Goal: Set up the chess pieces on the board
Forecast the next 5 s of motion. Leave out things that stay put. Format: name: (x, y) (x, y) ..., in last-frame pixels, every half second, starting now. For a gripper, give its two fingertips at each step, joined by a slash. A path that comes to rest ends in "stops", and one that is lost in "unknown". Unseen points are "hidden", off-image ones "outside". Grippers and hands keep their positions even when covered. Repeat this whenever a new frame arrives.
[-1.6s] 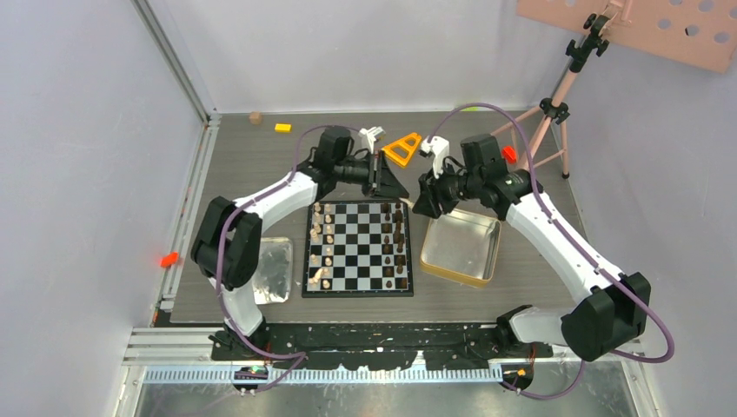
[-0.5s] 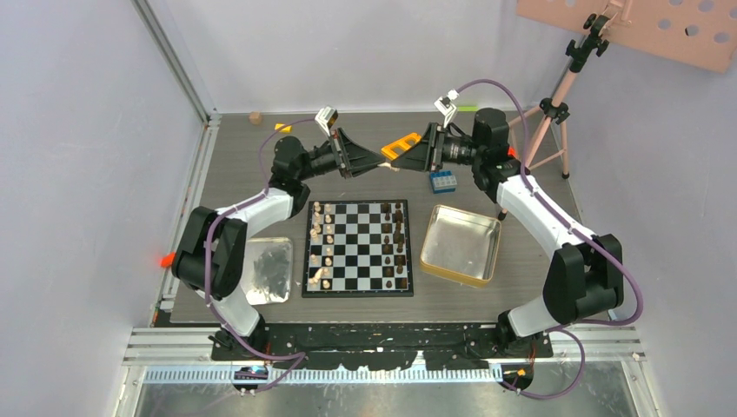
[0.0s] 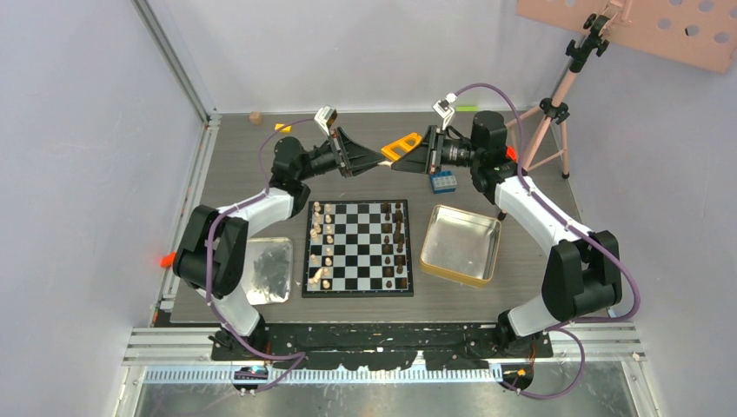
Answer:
tall light wooden chess piece: (387, 165) (388, 167) (382, 175) (337, 216) (317, 242) (318, 247) (317, 248) (316, 249) (315, 249) (314, 249) hidden
robot's left gripper: (384, 158)/(384, 156) (384, 166)/(384, 164) (344, 178)/(351, 175) (245, 189)/(270, 187) (217, 209)/(244, 206) (214, 214)/(241, 209) stops
robot's right gripper: (393, 166)/(394, 166) (397, 166)/(398, 166) (392, 170)/(394, 169) (340, 222)/(342, 217) (319, 242)/(320, 237) (317, 243)/(318, 238) (316, 245)/(317, 240) (313, 244)/(314, 239) (312, 247)/(313, 242) (311, 250)/(313, 238) (311, 242)/(314, 227)

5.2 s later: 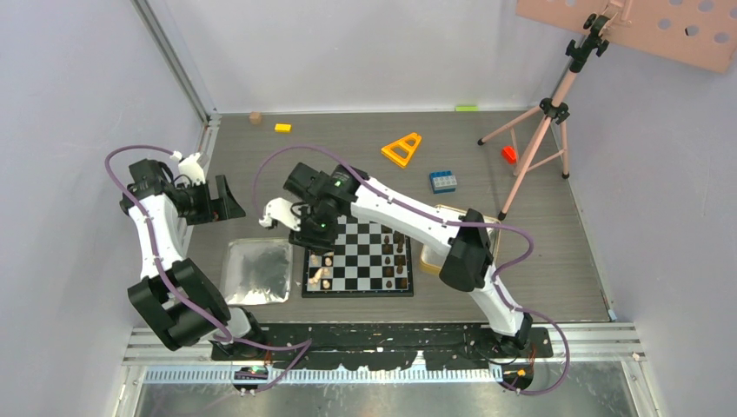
robot's right gripper: (319, 255)/(319, 243) (323, 274)/(321, 265) (321, 282)/(319, 274) (318, 281)/(315, 273) (320, 282)/(316, 274) (320, 281)/(317, 273) (322, 279)/(318, 272) (321, 278)/(319, 273) (322, 277)/(319, 273) (321, 275)/(319, 270) (316, 271)/(314, 266)

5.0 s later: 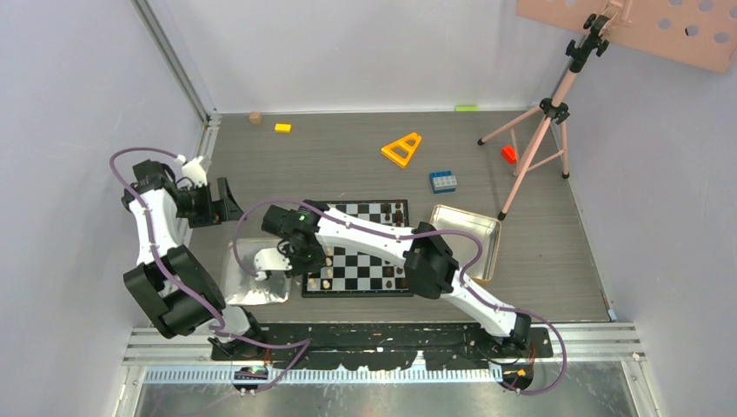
robot's left gripper: (221, 221)/(245, 216) (221, 213)/(244, 208) (269, 191)/(282, 186) (319, 181)/(327, 176) (327, 188)/(333, 182) (332, 192)/(337, 186) (335, 190)/(337, 186) (336, 190)/(337, 188) (335, 181)/(335, 179) stops
robot's right gripper: (316, 271)/(314, 266) (308, 268)/(307, 262) (332, 213)/(333, 207) (338, 199)/(340, 194) (338, 195)/(341, 190) (337, 196)/(340, 191) (336, 195)/(339, 190) (338, 194)/(341, 189) (357, 182)/(365, 172) (349, 189)/(354, 178) (345, 203)/(350, 187)

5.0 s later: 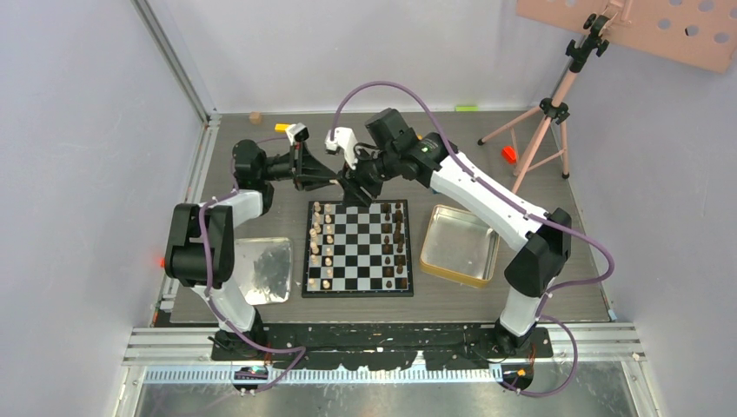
light wooden chess piece: (334, 182) (335, 187) (341, 172) (355, 150) (361, 149) (363, 151) (363, 155) (363, 160) (363, 162) stops
robot's left gripper: (338, 179)/(337, 176) (340, 184)/(339, 180) (341, 171)/(340, 167) (360, 143)/(358, 140) (362, 144)/(361, 140) (366, 150)/(364, 146) (366, 153)/(365, 149) (366, 158)/(365, 154) (367, 163)/(365, 156) stops
robot's right gripper: (344, 204)/(349, 188) (345, 199)/(350, 183) (361, 186)/(368, 170) (370, 148)/(378, 131) (371, 160)/(377, 143) (366, 162)/(370, 146) (369, 157)/(370, 153) (370, 161)/(371, 158) (370, 163)/(371, 160) (368, 165)/(370, 162) (369, 169)/(370, 166)

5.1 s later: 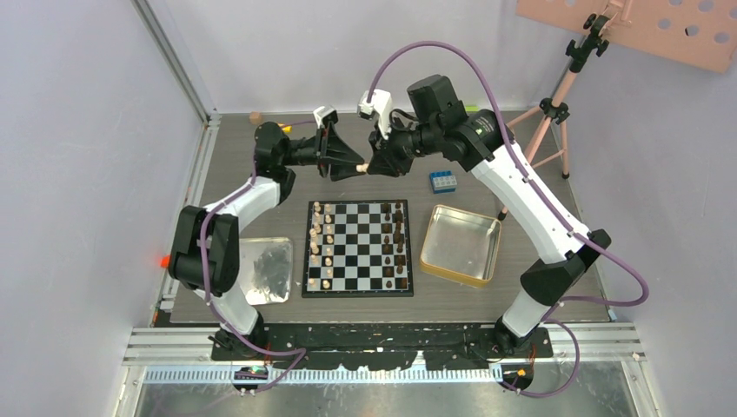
light wooden chess piece: (363, 168) hidden (305, 241) (306, 265) (309, 272) stops
robot's left gripper: (365, 169)/(363, 159) (301, 154)/(303, 144) (240, 195)/(261, 189) (204, 210)/(234, 206) (204, 213)/(233, 210) stops
robot's right gripper: (368, 170)/(370, 167) (346, 196)/(347, 192) (312, 240)/(312, 237) (311, 264)/(311, 261) (317, 267)/(317, 264) stops

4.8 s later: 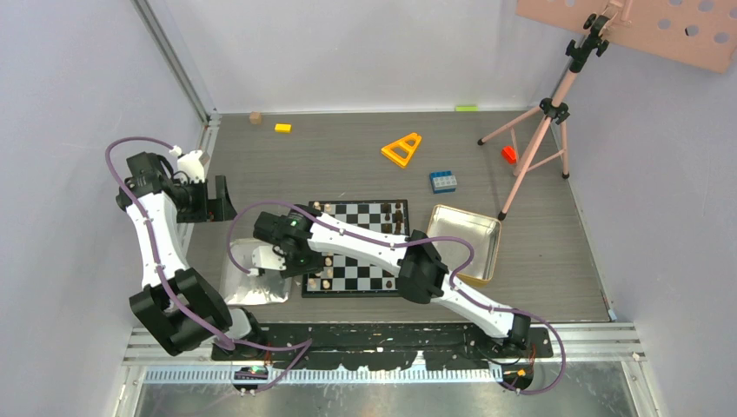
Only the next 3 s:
robot's left gripper: (207, 217)/(236, 215) (206, 217)/(236, 215) (206, 217)/(236, 215) (209, 211)/(238, 207) (239, 175)/(270, 178) (240, 163)/(272, 166) (242, 170)/(273, 175)
robot's right gripper: (318, 272)/(316, 265) (316, 270)/(316, 267) (316, 274)/(314, 267) (306, 250)/(308, 227) (409, 148)/(439, 132) (475, 171)/(512, 171) (484, 163)/(521, 166)

